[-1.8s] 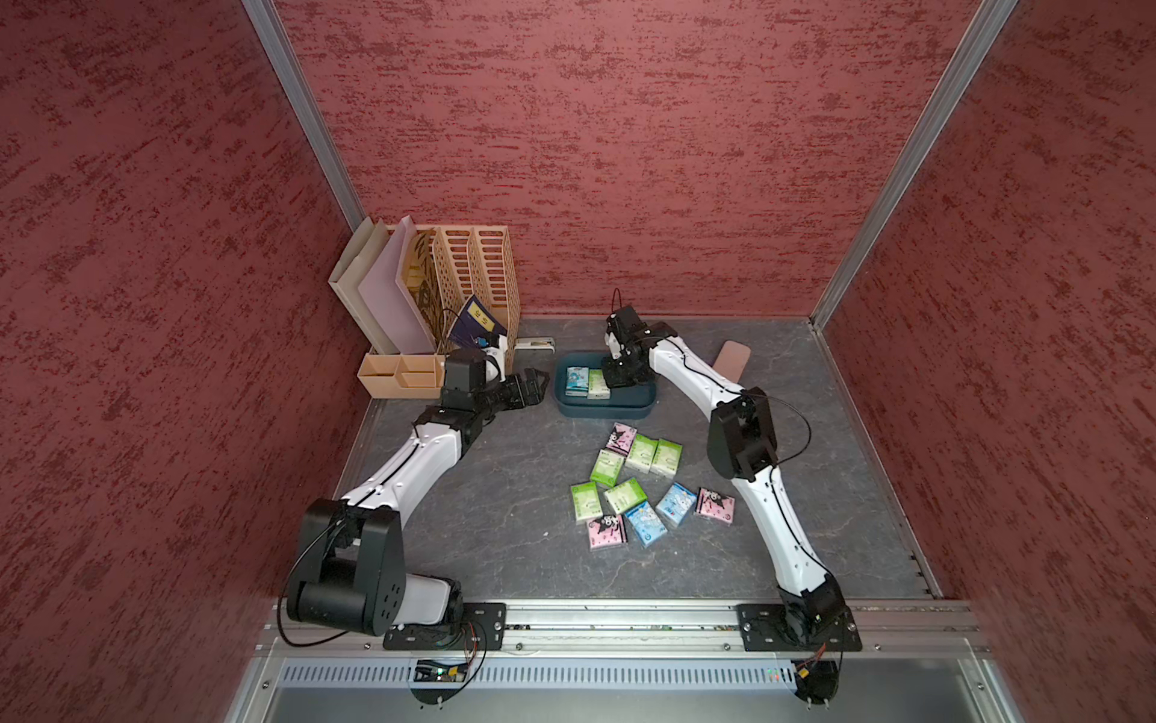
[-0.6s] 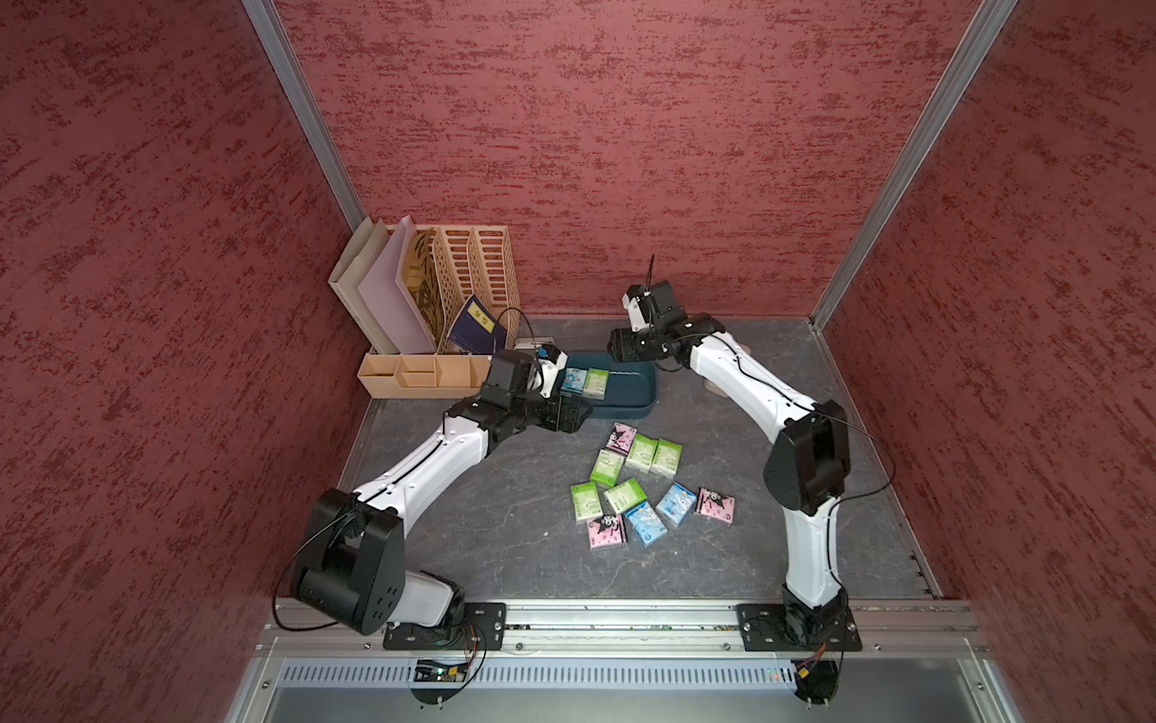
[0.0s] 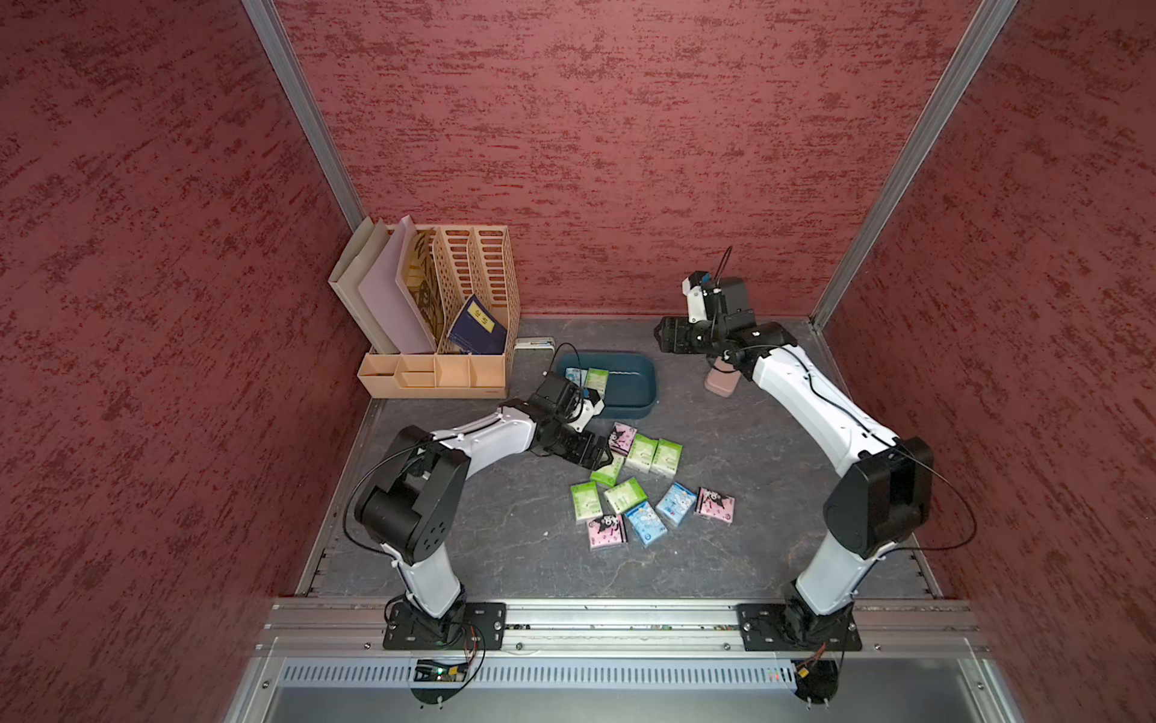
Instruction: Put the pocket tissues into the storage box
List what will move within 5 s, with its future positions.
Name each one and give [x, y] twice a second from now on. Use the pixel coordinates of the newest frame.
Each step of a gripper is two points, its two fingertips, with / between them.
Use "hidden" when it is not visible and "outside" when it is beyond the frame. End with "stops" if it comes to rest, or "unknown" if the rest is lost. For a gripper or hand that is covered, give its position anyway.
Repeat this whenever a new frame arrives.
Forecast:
green tissue pack: [607, 468] [607, 468] [608, 469] [606, 467] [592, 425] [576, 390] [571, 386] [571, 387] [613, 369] [624, 374] [624, 383]
robot's left gripper: [581, 450]/[611, 462] [587, 458]/[611, 467] [593, 464]/[610, 470] [603, 468]/[604, 469] [585, 424]/[586, 425] [569, 385]/[571, 386] [563, 386]/[564, 387] [561, 388]/[568, 389] [541, 386]/[574, 388] stops
robot's right gripper: [654, 333]/[685, 333] [656, 336]/[686, 337] [658, 338]/[686, 339] [660, 338]/[688, 339] [651, 344]/[677, 345] [601, 364]/[621, 363] [575, 381]/[591, 381] [572, 379]/[576, 379] [604, 352]/[609, 353] [629, 375]/[634, 376] [622, 367]/[638, 372]

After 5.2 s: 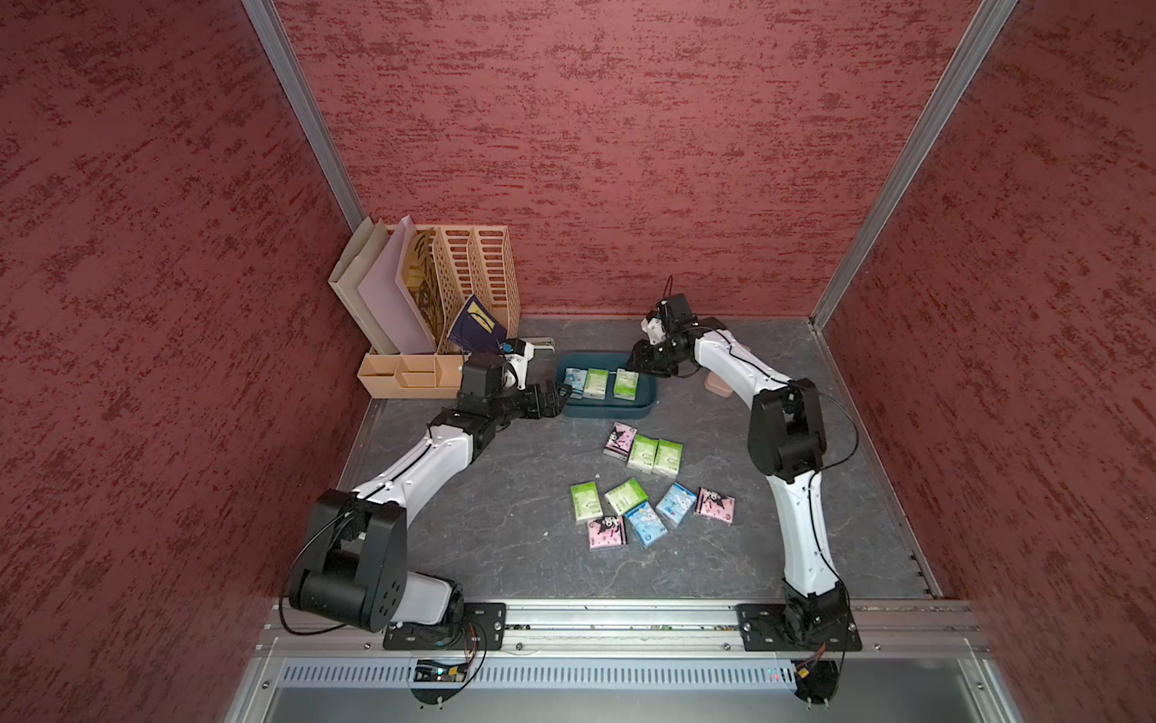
robot's left gripper: [537, 389]/[570, 389] [534, 393]/[568, 390] [527, 394]/[561, 390] [526, 395]/[560, 390] [524, 395]/[558, 389] [524, 397]/[558, 391] [563, 417]/[597, 423] [585, 435]/[617, 442] [597, 433]/[624, 437] [607, 436]/[623, 438] [616, 440]/[616, 440]
robot's right gripper: [627, 368]/[641, 371] [629, 377]/[638, 376] [627, 390]/[639, 390] [617, 388]/[629, 387] [616, 383]/[634, 380] [628, 384]/[647, 379] [636, 373]/[655, 369] [639, 370]/[658, 366] [652, 367]/[671, 364] [659, 368]/[678, 365] [664, 370]/[683, 367]

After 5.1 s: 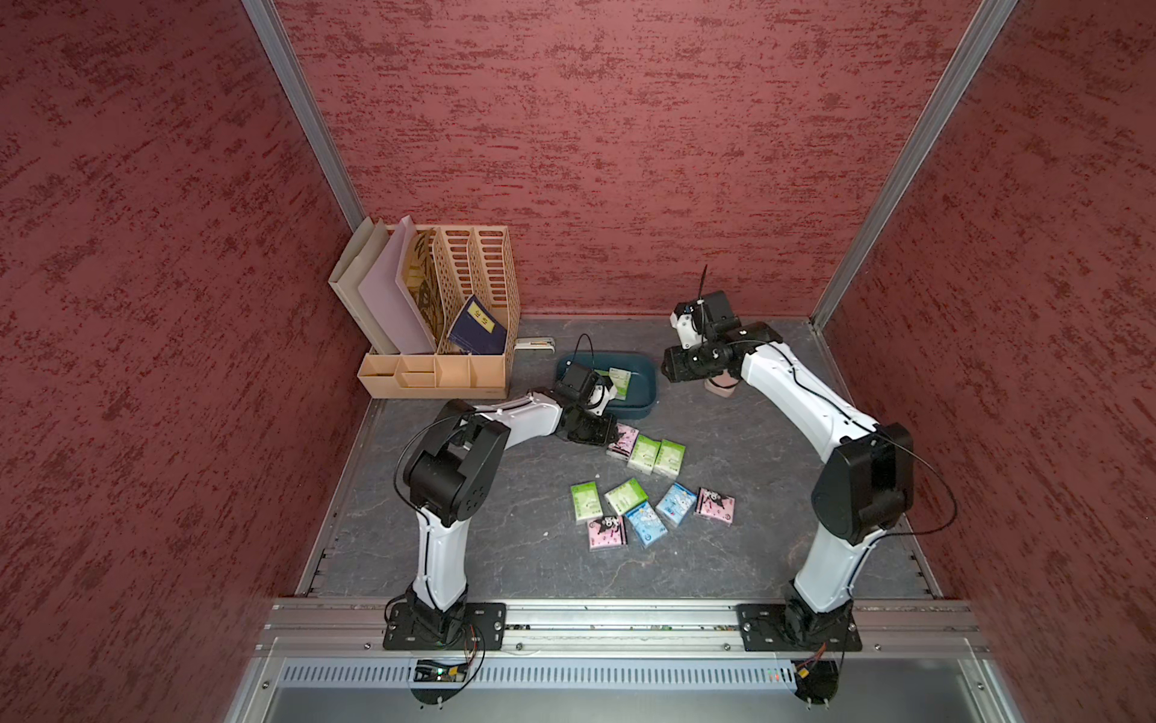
pink tissue pack: [623, 441] [605, 399] [591, 372] [591, 367] [594, 365] [608, 360] [640, 375] stops
robot's left gripper: [616, 440]/[616, 440] [603, 406]/[604, 406] [579, 369]/[580, 369] [582, 370]/[583, 370] [569, 369]/[591, 372] [547, 368]/[582, 370] [530, 374]/[565, 373] [519, 378]/[555, 374] stops
robot's right gripper: [664, 370]/[683, 367] [652, 367]/[672, 365] [613, 373]/[631, 372] [593, 362]/[609, 361] [594, 363]/[596, 363] [612, 353]/[615, 353] [646, 371]/[649, 372] [643, 368]/[646, 369] [631, 364]/[649, 366] [637, 349]/[653, 348] [644, 365]/[644, 365]

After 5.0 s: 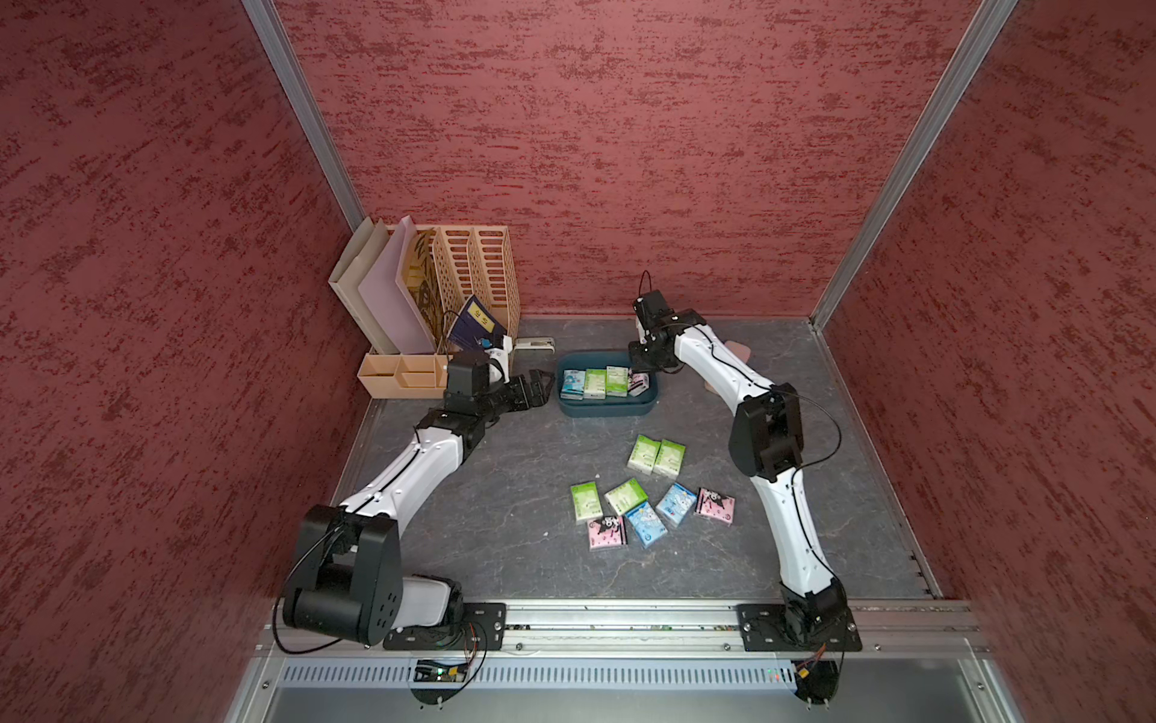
robot's right gripper: [644, 365]/[644, 365] [641, 372]/[641, 372] [637, 375]/[645, 374] [625, 361]/[630, 360] [592, 401]/[592, 401] [597, 415]/[597, 414] [596, 406]/[597, 406] [598, 413]/[602, 412] [589, 418]/[593, 416] [583, 418]/[586, 417] [581, 411]/[587, 409]

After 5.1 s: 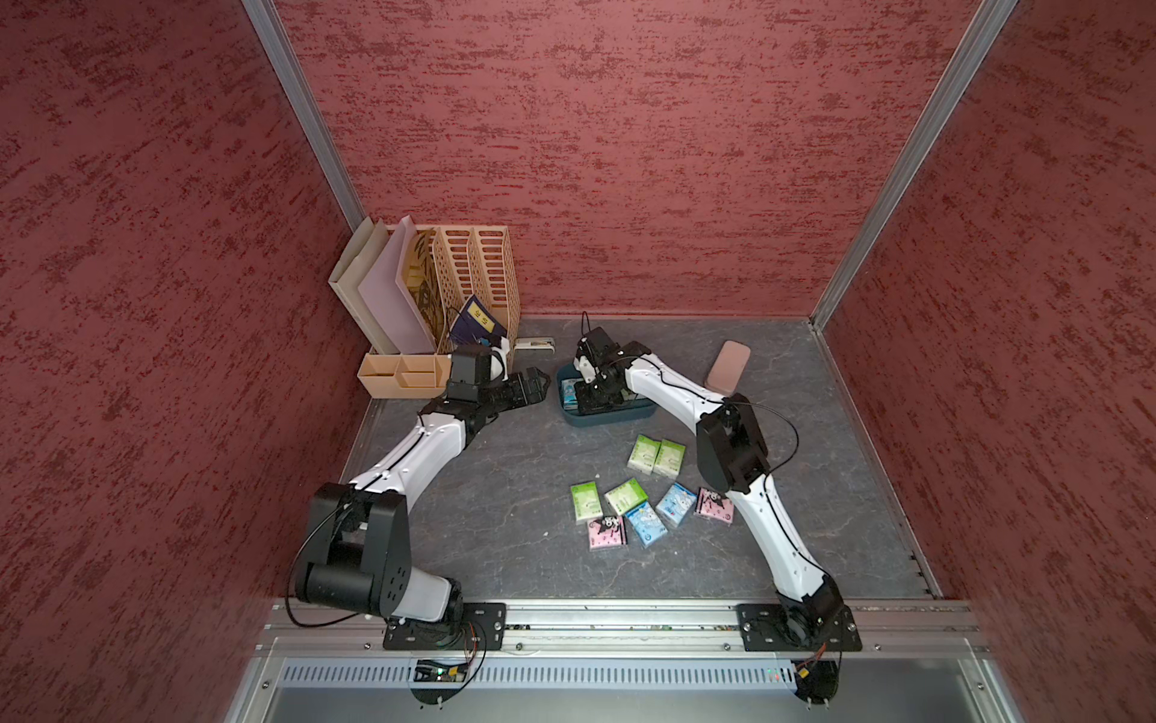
green tissue pack: [643, 452] [643, 452] [643, 452] [643, 452] [643, 452] [644, 452] [638, 438] [605, 386] [584, 372] stops
robot's left gripper: [514, 388]/[549, 379] [513, 390]/[548, 380] [542, 436]/[578, 435] [592, 436]/[627, 442] [618, 443]/[649, 451] [630, 455]/[642, 458] [634, 454]/[635, 454] [605, 395]/[606, 395] [575, 382]/[576, 382] [570, 379]/[571, 379] [556, 383]/[583, 382]
robot's right gripper: [580, 410]/[588, 408] [575, 383]/[594, 379] [617, 346]/[646, 346] [656, 353]/[682, 361] [664, 350]/[690, 357] [671, 352]/[695, 358] [670, 353]/[695, 359] [652, 354]/[674, 360] [597, 357]/[615, 359] [584, 371]/[593, 371] [586, 372]/[588, 372]

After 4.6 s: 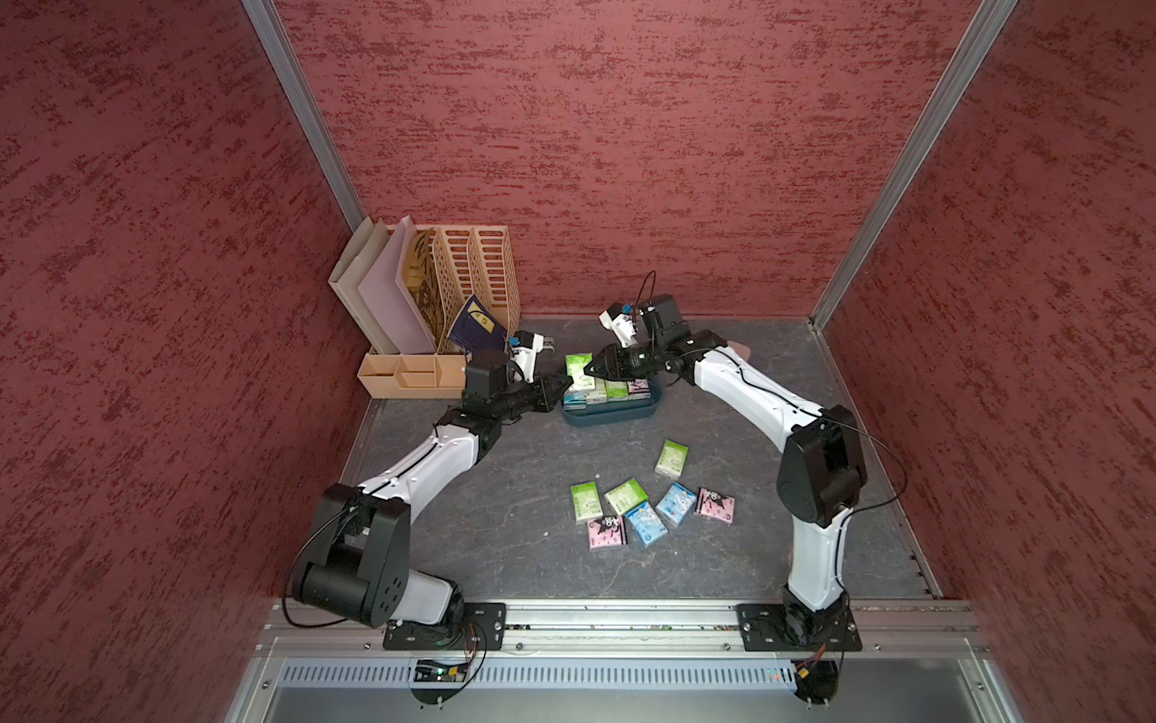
robot's left gripper: [570, 380]/[571, 380] [551, 382]/[581, 381] [533, 380]/[565, 376] [533, 381]/[565, 377] [533, 382]/[565, 377] [533, 383]/[565, 378] [533, 383]/[565, 378] [539, 383]/[571, 379] [581, 383]/[614, 386] [638, 411]/[669, 421] [647, 443]/[676, 453]
robot's right gripper: [584, 371]/[591, 372] [586, 371]/[588, 371] [588, 376]/[590, 377] [583, 376]/[585, 377] [577, 377]/[591, 381] [589, 375]/[594, 376] [584, 380]/[588, 381] [579, 382]/[588, 383] [629, 330]/[647, 337] [699, 344]/[736, 358] [709, 341]/[742, 358]

